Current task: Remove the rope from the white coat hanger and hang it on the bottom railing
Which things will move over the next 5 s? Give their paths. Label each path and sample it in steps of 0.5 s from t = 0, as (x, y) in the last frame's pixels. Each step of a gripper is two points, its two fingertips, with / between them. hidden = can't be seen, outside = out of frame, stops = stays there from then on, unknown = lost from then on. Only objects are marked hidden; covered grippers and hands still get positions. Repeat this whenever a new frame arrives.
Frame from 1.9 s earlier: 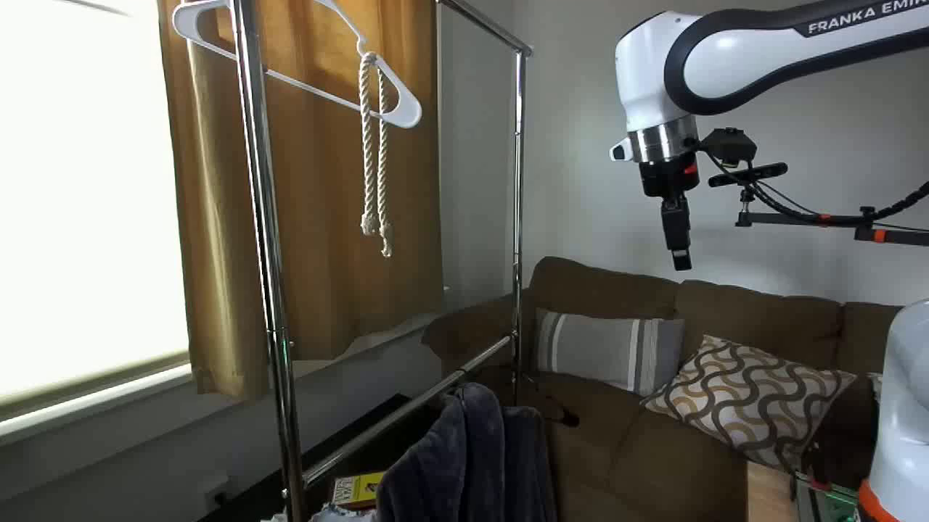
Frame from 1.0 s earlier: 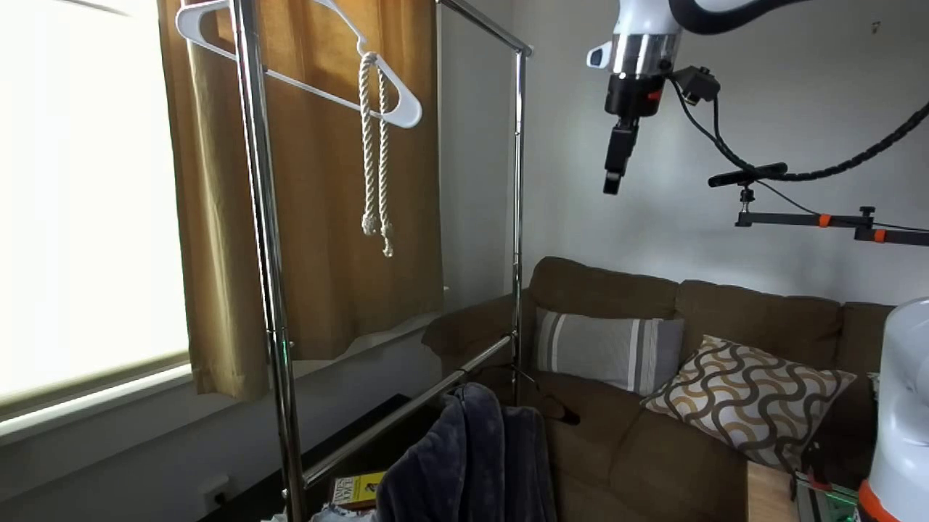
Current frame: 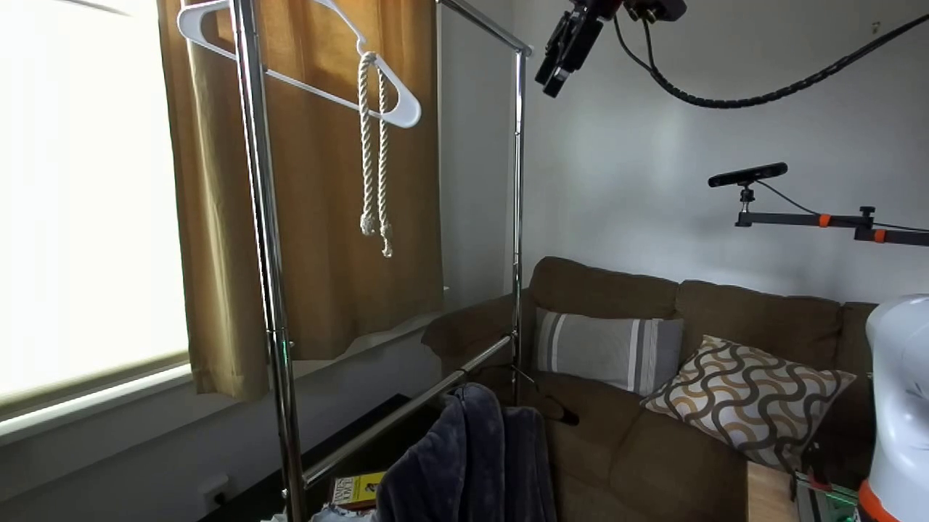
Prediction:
white rope: (374, 151) (373, 151) (371, 151) (375, 150) (373, 150) (374, 150) (376, 148) (373, 142) (369, 141) (346, 142) (322, 137)
white coat hanger: (299, 52) (298, 52) (298, 52) (300, 52) (299, 52) (300, 52) (296, 50) (288, 47) (279, 43) (271, 42) (287, 41)
gripper: (540, 84)/(549, 96) (485, 34)/(502, 46) (419, 53)/(442, 64) (401, 58)/(431, 77) (383, 41)/(411, 68) (372, 56)/(395, 79) (368, 66)/(378, 77) (368, 62)/(370, 64) (375, 42)/(377, 43) (398, 32)/(398, 32) (387, 59)/(401, 69)

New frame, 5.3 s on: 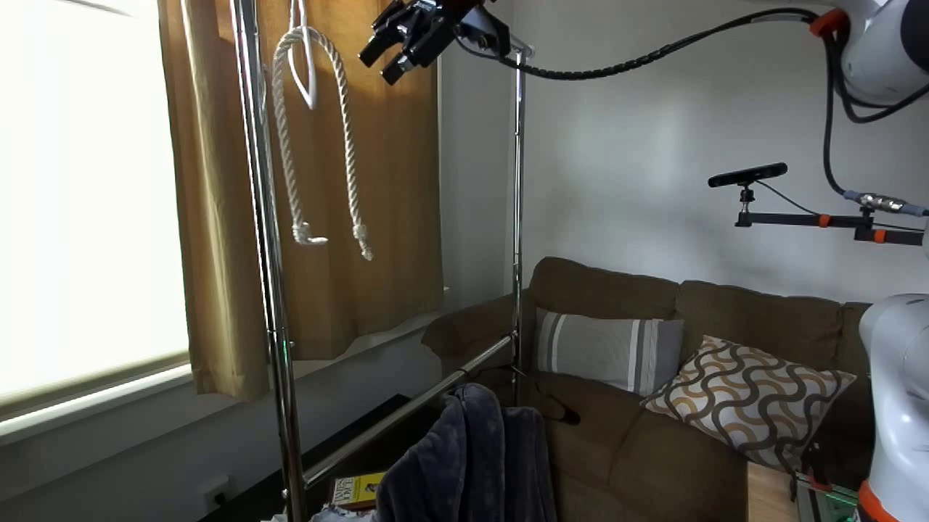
white rope: (316, 136) (294, 138) (314, 138) (335, 142) (350, 146) (344, 147) (354, 143) (332, 140) (321, 137) (340, 139) (347, 140)
white coat hanger: (299, 36) (296, 33) (298, 36) (293, 42) (282, 45) (267, 40) (266, 38) (281, 34) (295, 34) (280, 38) (275, 40)
gripper: (363, 64)/(385, 81) (331, 31)/(352, 40) (313, 22)/(325, 19) (309, 56)/(317, 49) (313, 52)/(322, 43) (311, 52)/(321, 43) (319, 47)/(328, 38) (301, 21)/(319, 7) (319, 24)/(336, 14) (335, 52)/(348, 55) (334, 77)/(347, 86)

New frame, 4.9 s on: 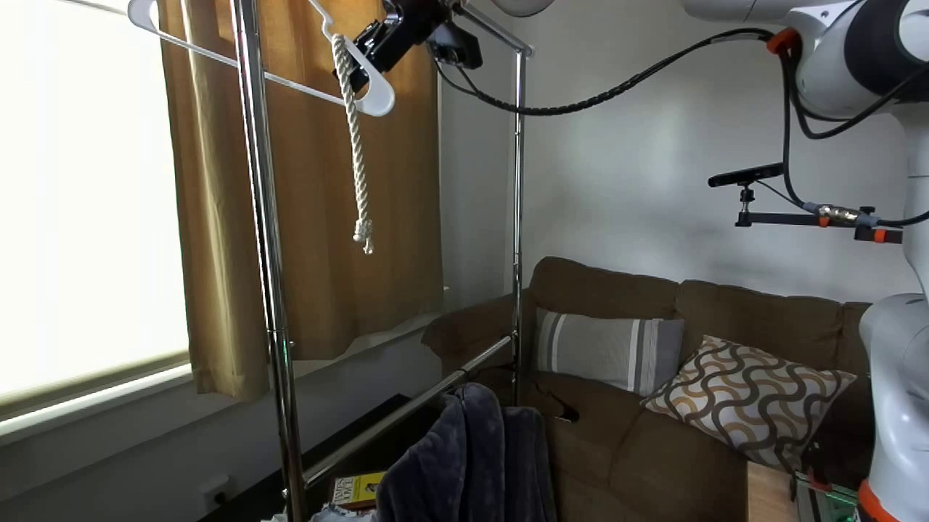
white rope: (354, 141) (327, 139) (310, 131) (309, 115) (306, 94) (312, 96) (314, 90) (332, 85) (390, 123) (428, 180) (424, 228)
white coat hanger: (270, 41) (289, 39) (300, 35) (297, 29) (306, 28) (314, 29) (322, 28) (324, 17) (335, 19) (348, 32) (354, 37)
gripper: (336, 79)/(349, 89) (327, 63)/(339, 71) (317, 60)/(321, 61) (316, 55)/(318, 56) (322, 11)/(324, 11) (327, 11)/(330, 11) (329, 0)/outside outside (404, 21)/(411, 22) (431, 132)/(436, 133) (430, 186)/(431, 187)

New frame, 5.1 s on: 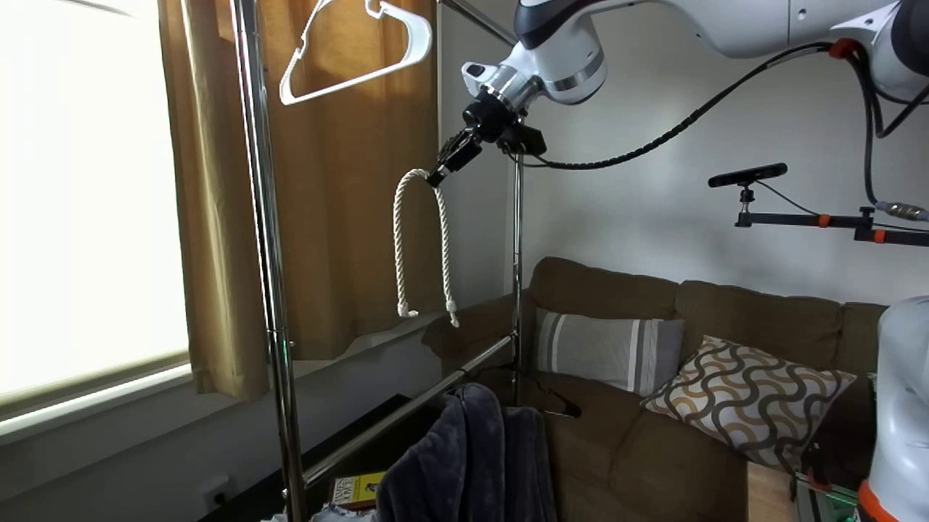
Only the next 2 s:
white rope: (422, 241) (440, 277) (427, 301) (411, 324) (398, 344)
white coat hanger: (356, 38) (353, 46) (348, 47) (344, 47) (340, 48)
gripper: (429, 186)/(430, 187) (439, 221)/(440, 221) (413, 267)/(412, 268) (406, 267)/(405, 268) (401, 292)/(399, 293)

